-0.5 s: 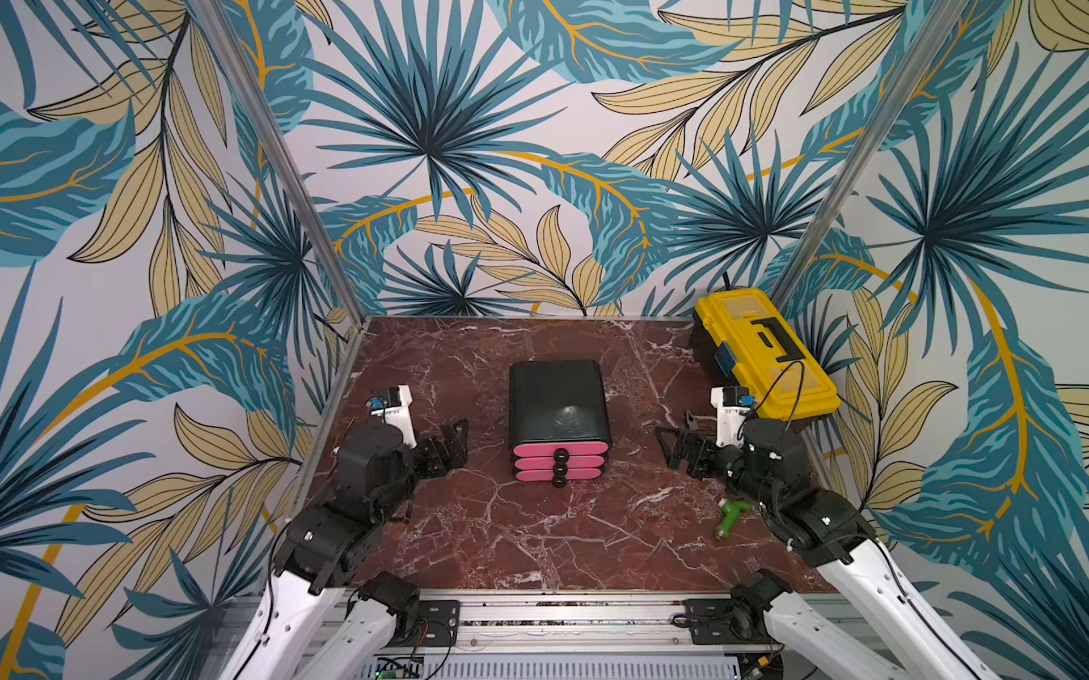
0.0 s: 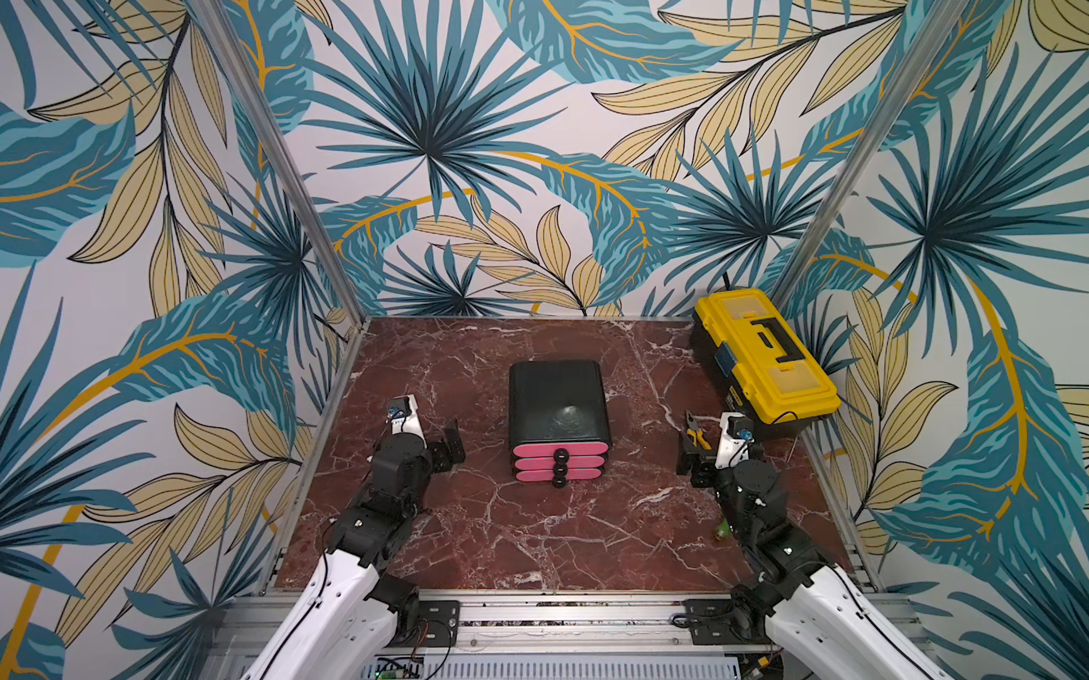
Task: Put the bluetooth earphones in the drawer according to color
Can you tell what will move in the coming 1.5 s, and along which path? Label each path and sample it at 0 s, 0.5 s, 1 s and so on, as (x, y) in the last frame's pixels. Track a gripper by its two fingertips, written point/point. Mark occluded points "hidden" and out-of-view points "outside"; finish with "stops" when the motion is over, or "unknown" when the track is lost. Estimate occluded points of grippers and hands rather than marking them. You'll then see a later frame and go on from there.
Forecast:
right gripper: (681, 432)/(733, 427) (689, 416)/(746, 422) (680, 420)/(736, 420) (681, 406)/(735, 406)

